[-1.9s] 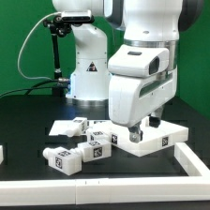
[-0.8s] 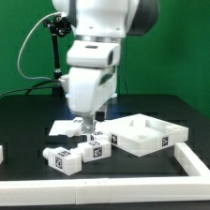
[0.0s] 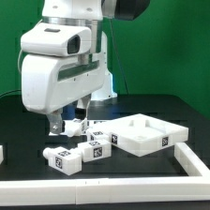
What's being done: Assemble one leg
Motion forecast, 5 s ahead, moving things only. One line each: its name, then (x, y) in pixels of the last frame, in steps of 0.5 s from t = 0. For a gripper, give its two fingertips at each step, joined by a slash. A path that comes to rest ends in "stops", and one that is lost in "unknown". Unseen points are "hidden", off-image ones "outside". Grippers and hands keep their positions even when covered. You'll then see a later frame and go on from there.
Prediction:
white table leg with tags: (63, 161) (63, 161) (63, 161) (57, 160) (44, 153) (28, 142) (22, 145) (20, 146) stops
gripper: (59, 131)/(77, 119) (54, 160)/(79, 145) (51, 167)/(77, 153) (56, 164)/(70, 157) (43, 148)/(55, 143) (24, 144)/(36, 139) (14, 147)/(33, 139) (48, 143)/(68, 132) (58, 146)/(75, 136) (78, 149)/(82, 141) (91, 150)/(90, 142)

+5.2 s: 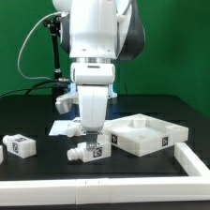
white table leg with tags: (91, 151) (90, 151) (90, 151) (90, 151) (68, 139) (51, 129) (49, 124) (47, 124) (43, 129) (39, 133) (39, 133)
gripper: (90, 150)/(89, 142) (84, 144)/(84, 137) (80, 151)/(81, 143) (82, 157)/(83, 149) (55, 145)/(57, 141) (32, 129)/(37, 127) (32, 121)/(40, 119) (34, 122)/(42, 120) (25, 133)/(34, 130) (23, 134)/(38, 127) (52, 119)/(73, 112)

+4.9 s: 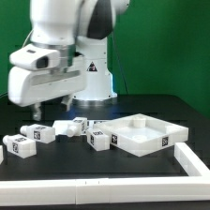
white table leg with tags: (98, 139) (98, 139) (98, 139) (98, 139) (97, 140) (73, 147) (68, 147) (68, 147) (56, 147) stops
white square tabletop: (141, 134) (141, 134) (141, 134) (141, 134) (139, 135) (126, 135) (124, 139) (124, 139) (118, 147) (143, 160) (148, 163)
gripper: (40, 119)/(60, 112) (78, 127)/(97, 121) (95, 129)/(112, 123) (109, 149)/(126, 141) (114, 148)/(121, 145) (107, 145)/(109, 144) (95, 149)/(97, 149) (95, 149)/(97, 149) (77, 153)/(80, 152) (98, 173)/(101, 173) (97, 174)/(101, 174)

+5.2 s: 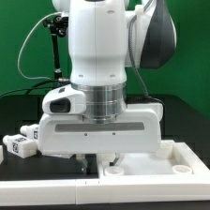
gripper: (93, 174)/(106, 174) (77, 140)/(112, 138) (76, 133)/(112, 130) (53, 114)/(86, 110) (49, 116)/(79, 109) (40, 120)/(62, 111) (48, 127)/(70, 119) (47, 135)/(68, 125) (33, 123)/(54, 113) (36, 126)/(56, 114) (29, 136)/(50, 125)

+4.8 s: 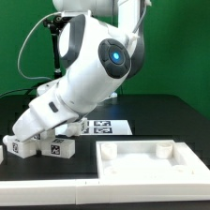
white table leg with tags: (39, 133) (39, 133) (39, 132) (68, 103) (69, 99) (87, 104) (107, 104) (126, 103) (146, 112) (160, 118) (177, 121)
gripper: (31, 133)/(52, 122) (32, 135)/(48, 126) (36, 130)/(45, 125) (61, 99)/(72, 95) (63, 97)/(76, 94) (71, 101)/(85, 100) (119, 88)/(136, 86) (114, 92)/(131, 91) (146, 109)/(165, 108) (156, 112)/(174, 111) (174, 115)/(191, 114)

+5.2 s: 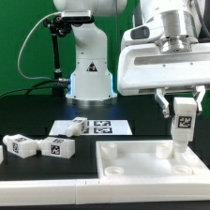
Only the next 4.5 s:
white table leg with tags: (183, 123) (183, 130) (184, 139) (185, 148) (185, 148) (185, 148) (184, 148) (184, 148) (179, 148) (173, 148)
white square tabletop: (148, 163) (148, 163) (148, 162) (147, 162) (147, 162) (147, 162) (147, 162) (147, 162) (144, 162) (140, 161)
gripper: (174, 115)/(192, 114) (174, 122)/(191, 121) (174, 133)/(191, 132) (176, 140)/(193, 139) (175, 140)/(192, 140) (175, 142)/(192, 141) (164, 142)/(202, 140) (166, 135)/(206, 133) (151, 138)/(192, 138) (162, 138)/(180, 140)

